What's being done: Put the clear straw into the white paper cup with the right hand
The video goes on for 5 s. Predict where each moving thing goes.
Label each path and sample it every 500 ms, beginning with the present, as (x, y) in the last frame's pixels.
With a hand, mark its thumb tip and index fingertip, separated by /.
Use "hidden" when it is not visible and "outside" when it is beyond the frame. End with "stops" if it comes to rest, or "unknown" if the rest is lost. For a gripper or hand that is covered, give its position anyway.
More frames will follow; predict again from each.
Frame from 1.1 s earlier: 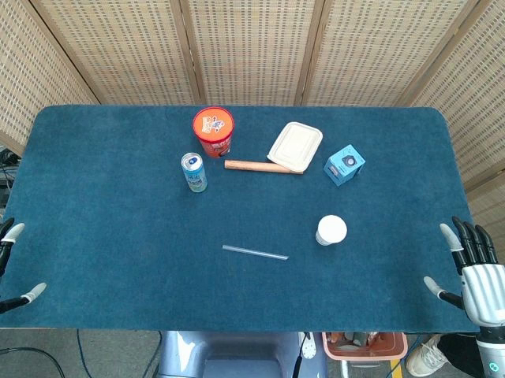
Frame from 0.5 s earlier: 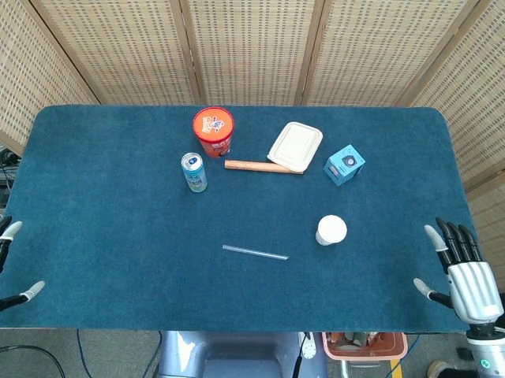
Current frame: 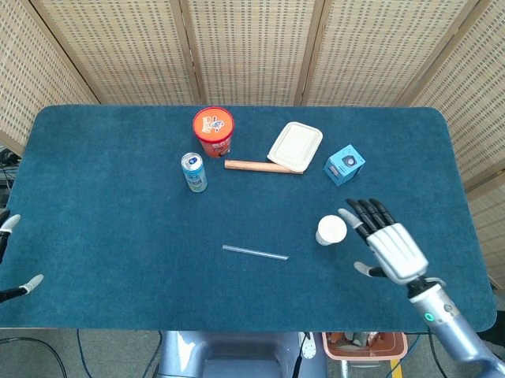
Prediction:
clear straw: (255, 252) (255, 252) (255, 252) (255, 252) (255, 252) (255, 252) (255, 254) (253, 254) (249, 252) (236, 242) (290, 212)
left robot hand: (43, 276)/(20, 216) (42, 268)/(20, 207) (42, 262)/(19, 202) (41, 260)/(18, 200) (39, 260)/(17, 200) (40, 260)/(16, 200) (41, 261)/(19, 201) (42, 261)/(19, 202) (42, 261)/(19, 202) (43, 263)/(20, 202) (44, 265)/(23, 205)
right robot hand: (355, 264)/(339, 209) (291, 259)/(272, 222) (250, 253)/(241, 232) (239, 257)/(234, 241) (240, 254)/(237, 244) (241, 253)/(238, 246) (241, 256)/(239, 249) (240, 259)/(238, 253) (238, 260)/(236, 255) (224, 249)/(222, 243) (271, 212)/(270, 206)

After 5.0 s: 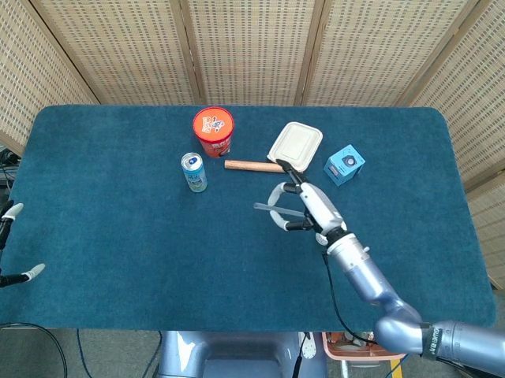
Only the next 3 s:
clear straw: (290, 212) (316, 215) (318, 218) (321, 219) (320, 222) stops
right robot hand: (271, 212)/(270, 206) (309, 211)/(309, 204) (314, 214)/(314, 208) (319, 215)/(319, 209) (316, 219)/(316, 213) (318, 224)/(314, 198) (341, 247)/(338, 196)

